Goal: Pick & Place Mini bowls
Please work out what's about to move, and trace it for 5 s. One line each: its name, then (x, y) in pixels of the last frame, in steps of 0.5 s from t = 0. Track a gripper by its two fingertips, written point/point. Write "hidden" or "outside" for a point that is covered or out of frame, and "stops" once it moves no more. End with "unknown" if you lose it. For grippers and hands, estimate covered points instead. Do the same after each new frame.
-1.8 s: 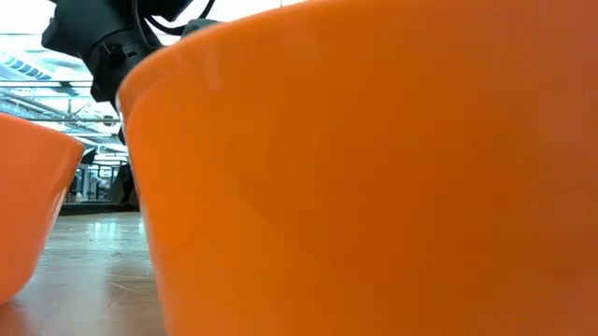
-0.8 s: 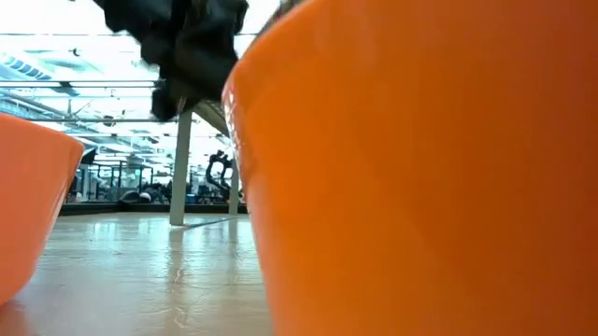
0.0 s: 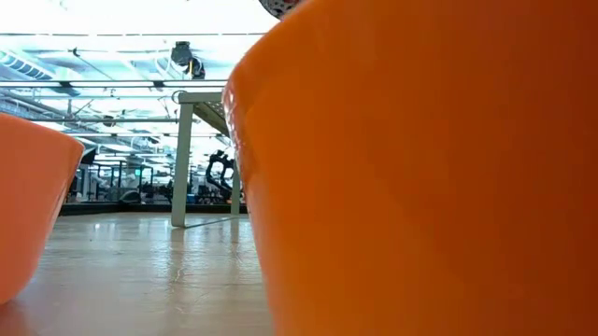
black mini bowl: (295, 3) (303, 2) (311, 1) hidden hidden hidden hidden hidden hidden hidden hidden
robot's left gripper: outside outside outside outside outside outside outside outside outside outside (115, 5)/outside
robot's right gripper: outside outside outside outside outside outside (302, 5)/(302, 5) outside outside outside (310, 3)/(310, 3)

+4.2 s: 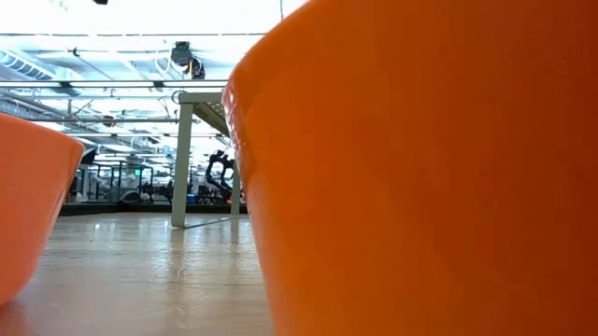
robot's left gripper: outside outside (115, 5)/outside stops
robot's right gripper: outside outside (312, 20)/(312, 20) (334, 35)/(334, 35) (321, 64)/(321, 64) (323, 76)/(324, 77) (321, 77)/(324, 82) (316, 46)/(316, 50) (290, 60)/(290, 60) (292, 56)/(292, 56) outside

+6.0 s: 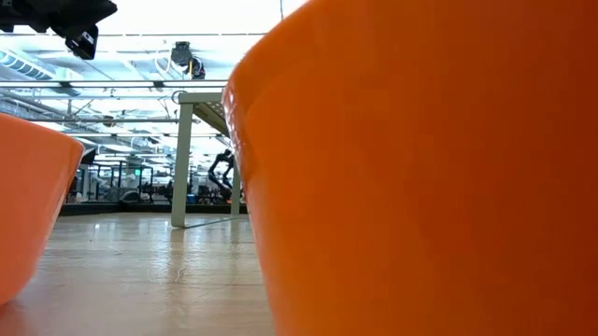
robot's right gripper: outside outside outside outside outside (593, 146)/(547, 182) outside outside outside outside outside

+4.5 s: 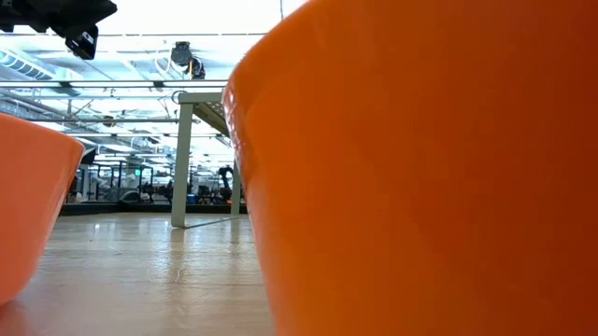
orange mini bowl: hidden hidden hidden hidden hidden hidden hidden hidden (316, 2) (292, 7) (293, 6)
robot's left gripper: (115, 5)/outside (115, 5)/outside (115, 5)/outside (115, 5)/outside (115, 5)/outside (115, 5)/outside (115, 5)/outside (116, 5)/outside outside outside outside

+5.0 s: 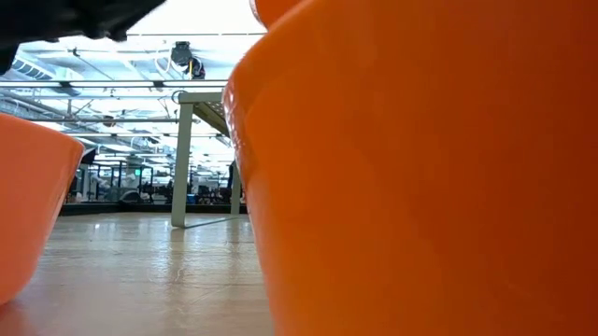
orange mini bowl: (293, 6) (309, 7) (310, 6) (289, 4) (253, 3) hidden (263, 2) (260, 44) (256, 73) stops
robot's left gripper: outside outside outside outside/(266, 1) outside outside outside (238, 59)/(238, 59) (233, 97)/(233, 96) (231, 92)/(234, 87) (241, 20)/(243, 5)

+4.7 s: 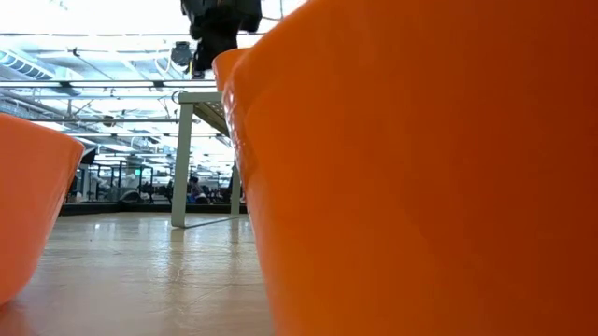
orange mini bowl: (467, 177) (467, 177) (467, 177) (467, 177) (467, 177) (482, 183) (542, 205) hidden hidden (323, 5) (322, 3)
robot's left gripper: (234, 84)/(237, 76) outside outside outside outside outside outside outside outside outside outside
robot's right gripper: outside outside outside outside outside (438, 174)/(415, 177) (530, 220)/(507, 220) outside outside outside outside

